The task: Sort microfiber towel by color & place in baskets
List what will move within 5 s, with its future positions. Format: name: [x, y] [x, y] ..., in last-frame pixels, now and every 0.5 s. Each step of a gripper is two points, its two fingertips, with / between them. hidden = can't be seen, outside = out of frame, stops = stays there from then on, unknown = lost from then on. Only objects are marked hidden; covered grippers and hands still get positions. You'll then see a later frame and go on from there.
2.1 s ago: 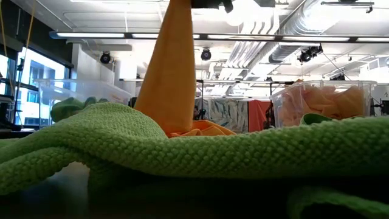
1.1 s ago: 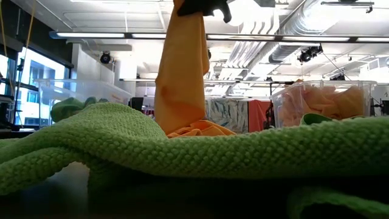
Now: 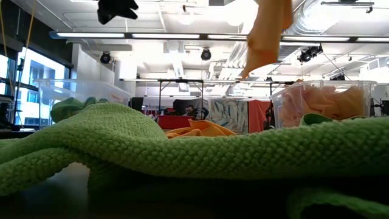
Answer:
orange microfiber towel: [268, 21] [298, 43] [323, 62] [321, 72] [320, 83] [320, 92] [320, 101] [320, 102] [320, 93] stops
robot's left gripper: [137, 18]/[137, 10] [129, 5]/outside [130, 7]/outside [131, 5]/outside [130, 6]/outside [131, 10]/[131, 2] stops
robot's right gripper: outside outside [311, 41]/[311, 41] [309, 69]/[309, 69] [307, 94]/[307, 94] [318, 107]/[318, 107] [312, 127]/[312, 127] [312, 132]/[312, 132] [314, 102]/[314, 102] [315, 63]/[318, 63] [302, 40]/[303, 41]

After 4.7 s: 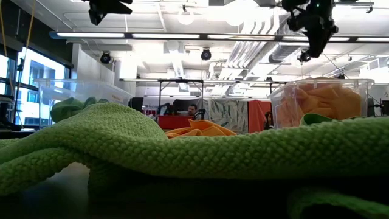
light green microfiber towel: [194, 155] [194, 155] [194, 155] [194, 155] [194, 155] [194, 155] [193, 158] [196, 141] [154, 83] [133, 43] [115, 38]
robot's left gripper: [131, 11]/[131, 3] [131, 11]/[131, 3] [144, 17]/[142, 10] [182, 7]/outside [185, 41]/[182, 35] [70, 89]/[47, 85] [86, 128]/[69, 127] [57, 127]/[55, 127] outside outside outside
robot's right gripper: [314, 57]/[316, 57] [288, 31]/[288, 32] [299, 29]/[299, 29] [319, 29]/[319, 29] [321, 27]/[321, 27] [322, 27]/[322, 27] [317, 26]/[317, 26] [316, 26]/[316, 26] [312, 24]/[312, 24] [304, 19]/[304, 19] [300, 22]/[300, 22]

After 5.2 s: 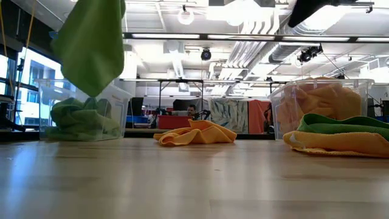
light green microfiber towel: [91, 41] [115, 31] [113, 52] [93, 64] [72, 58] [69, 55] [43, 55] [71, 64] [83, 72] [84, 79] [84, 87]
robot's left gripper: outside outside outside [87, 26]/[87, 26] [57, 8]/[57, 8] [47, 1]/[47, 1] [60, 7]/[60, 7] [99, 9]/[99, 9] [92, 30]/[92, 30] [88, 40]/[88, 40] [99, 85]/[99, 85]
robot's right gripper: [291, 27]/[291, 27] [262, 28]/[262, 28] [253, 26]/[253, 26] stops

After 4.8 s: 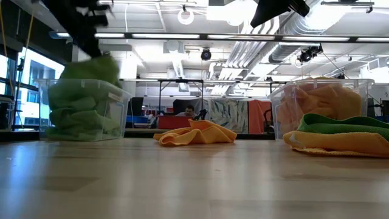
light green microfiber towel: [85, 83] [83, 92] [81, 100] stops
robot's left gripper: [106, 60]/[106, 60] [95, 98]/[95, 98] [94, 114]/[94, 114] [94, 117]/[95, 117] [93, 88]/[95, 89] [110, 54]/[113, 50] [132, 26]/[132, 26] [138, 26]/[138, 26] [140, 23]/[140, 23] [140, 23]/[140, 23] [145, 20]/[145, 20]
robot's right gripper: [253, 27]/[253, 27] [253, 26]/[253, 27] [253, 26]/[253, 26] [253, 26]/[253, 26] [252, 29]/[252, 29] [251, 40]/[251, 40] [274, 61]/[274, 61] [297, 50]/[297, 50] [329, 40]/[329, 40] [356, 89]/[356, 89] outside

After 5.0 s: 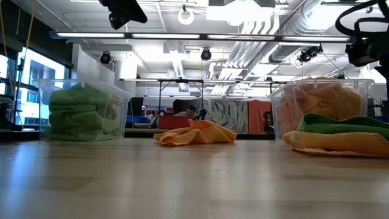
green microfiber towel: [349, 126] [348, 126] [347, 127] [347, 113] [331, 85] [259, 77] [191, 82] [193, 80] [202, 66] [192, 58] [151, 44]
robot's left gripper: [145, 20]/[145, 20] [149, 32]/[149, 32] [149, 31]/[149, 31] [147, 29]/[147, 29] [159, 19]/[159, 19] outside outside outside [197, 1]/outside outside outside

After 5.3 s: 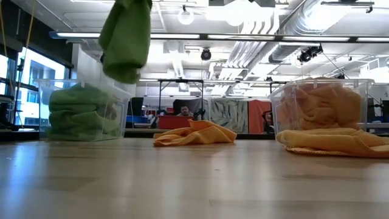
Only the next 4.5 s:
light green microfiber towel: [81, 97] [81, 97] [81, 97] [81, 101] [80, 104] [80, 107] [80, 109] [81, 110] [81, 107] [80, 106]
green microfiber towel: [126, 35] [114, 35] [102, 35] [95, 63] [89, 82] [86, 95] [86, 99] [87, 100] [88, 96] [87, 94]
robot's left gripper: outside outside outside [109, 34]/[109, 34] [96, 74]/[96, 74] [89, 104]/[89, 104] [95, 112]/[95, 112] [95, 116]/[96, 116] [96, 99]/[98, 99] [102, 78]/[104, 78]
robot's right gripper: outside/[211, 0] outside/[216, 7] [215, 6]/[224, 14] [222, 12]/[229, 18] [232, 20]/[238, 24] stops

